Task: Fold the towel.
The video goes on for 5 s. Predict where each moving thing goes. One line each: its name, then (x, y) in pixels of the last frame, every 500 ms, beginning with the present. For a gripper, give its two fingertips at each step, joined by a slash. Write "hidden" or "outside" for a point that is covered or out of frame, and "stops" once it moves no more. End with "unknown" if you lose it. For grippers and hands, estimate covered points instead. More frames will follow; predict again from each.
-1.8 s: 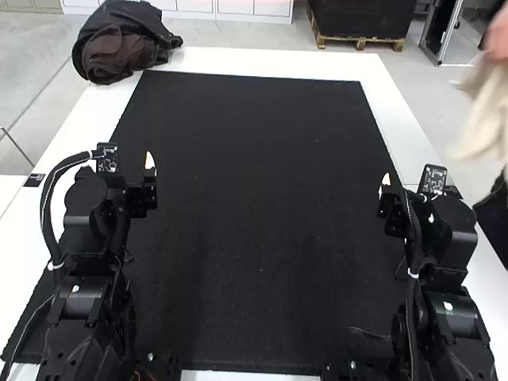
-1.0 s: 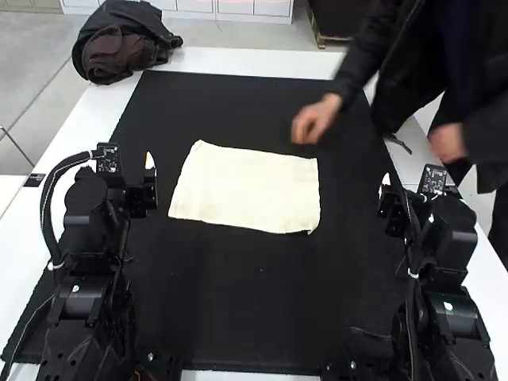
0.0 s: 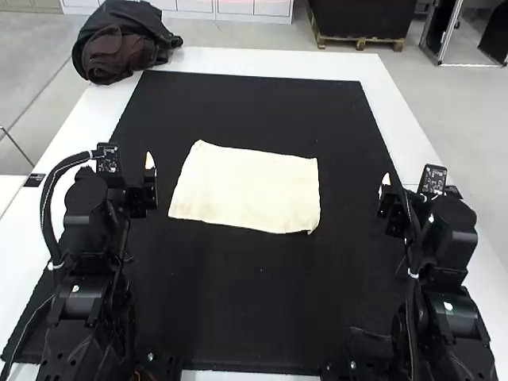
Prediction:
robot's left gripper: (106, 159)/(149, 157) (106, 159)/(149, 157) (106, 159)/(149, 156) (106, 159)/(149, 157) (105, 156)/(149, 154) (72, 77)/(126, 75) (104, 53)/(147, 54) (133, 131)/(168, 135) (147, 143)/(178, 146) (160, 146)/(188, 149) (167, 150)/(193, 152)
robot's right gripper: (390, 175)/(432, 180) (390, 175)/(432, 180) (390, 175)/(432, 180) (377, 179)/(417, 180) (377, 177)/(417, 175) (404, 105)/(457, 96) (376, 100)/(413, 99) (359, 153)/(391, 152) (335, 159)/(364, 153) (319, 158)/(345, 156) (310, 156)/(336, 155)

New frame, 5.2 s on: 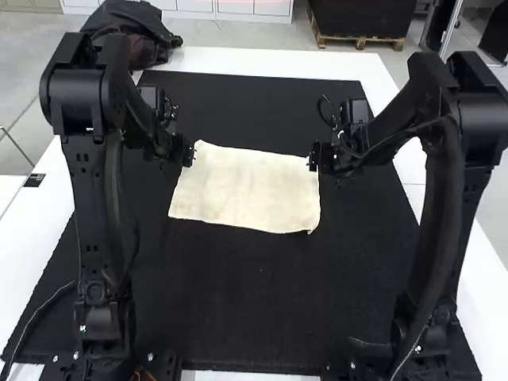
robot's left gripper: (170, 150)/(196, 152) (173, 149)/(198, 151) (175, 149)/(200, 152) (176, 152)/(201, 155) (177, 152)/(199, 155) (190, 152)/(190, 152) (191, 151)/(191, 151) (190, 138)/(190, 138) (190, 138)/(190, 138) (189, 135)/(189, 135) (176, 139)/(176, 139)
robot's right gripper: (309, 159)/(334, 158) (307, 164)/(331, 163) (304, 163)/(328, 162) (303, 162)/(326, 161) (302, 161)/(325, 160) (310, 162)/(310, 162) (311, 160)/(311, 160) (318, 152)/(318, 152) (318, 148)/(318, 148) stops

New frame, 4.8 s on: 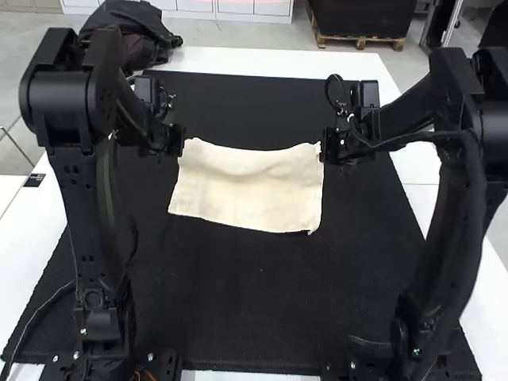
cream towel: (248, 186) (248, 192) (248, 199) (248, 204) (247, 207) (247, 208) (247, 208) (247, 208) (246, 208) (248, 208) (245, 203)
robot's left gripper: (183, 141)/(183, 141) (175, 140)/(175, 140) (174, 154)/(174, 154) (174, 170)/(174, 170) (174, 188)/(174, 188) (157, 195)/(185, 198) (148, 186)/(178, 187) (142, 169)/(173, 168) (140, 164)/(172, 163) (138, 165)/(171, 163) (136, 163)/(169, 161)
robot's right gripper: (319, 147)/(319, 147) (321, 154)/(321, 154) (324, 169)/(324, 169) (325, 195)/(325, 195) (324, 211)/(324, 211) (313, 213)/(337, 215) (312, 205)/(336, 207) (304, 207)/(328, 207) (306, 206)/(323, 207) (315, 210)/(315, 210) (311, 179)/(311, 179)

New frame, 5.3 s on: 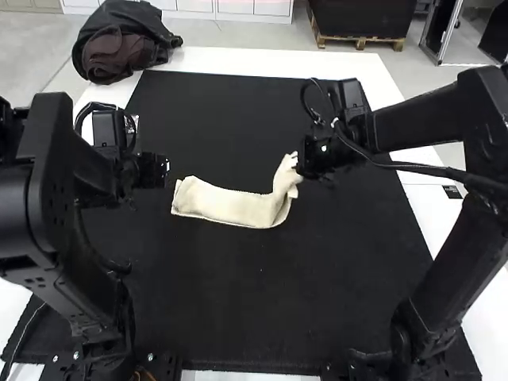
cream towel: (242, 200) (230, 198) (220, 197) (213, 197) (209, 198) (207, 198) stops
robot's left gripper: (134, 163)/(167, 160) (126, 163)/(160, 158) (112, 173)/(146, 164) (111, 173)/(145, 164) (111, 173)/(145, 164) (110, 173)/(145, 164) (110, 170)/(145, 161) (110, 170)/(145, 161) (110, 169)/(145, 160) (111, 170)/(145, 161) (104, 131)/(140, 123)
robot's right gripper: (289, 164)/(289, 164) (253, 159)/(253, 159) (223, 165)/(223, 165) (200, 166)/(200, 166) (190, 169)/(190, 169) (169, 140)/(189, 140) (195, 157)/(195, 157) (196, 168)/(196, 168) (198, 186)/(198, 186) (198, 196)/(198, 196) (204, 108)/(204, 108)

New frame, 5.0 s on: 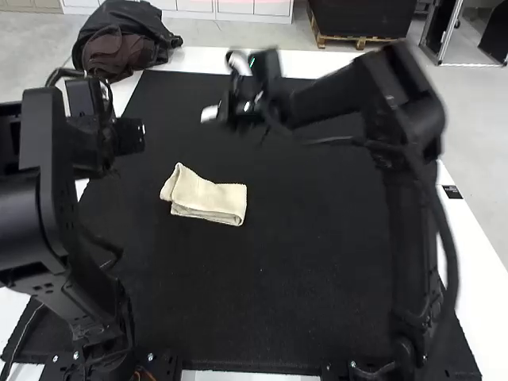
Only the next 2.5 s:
robot's left gripper: (104, 131)/(140, 123) (89, 30)/(130, 26) outside outside (12, 10)/(85, 4) (73, 77)/(130, 77)
robot's right gripper: (204, 108)/(204, 108) outside outside outside outside (456, 72)/outside

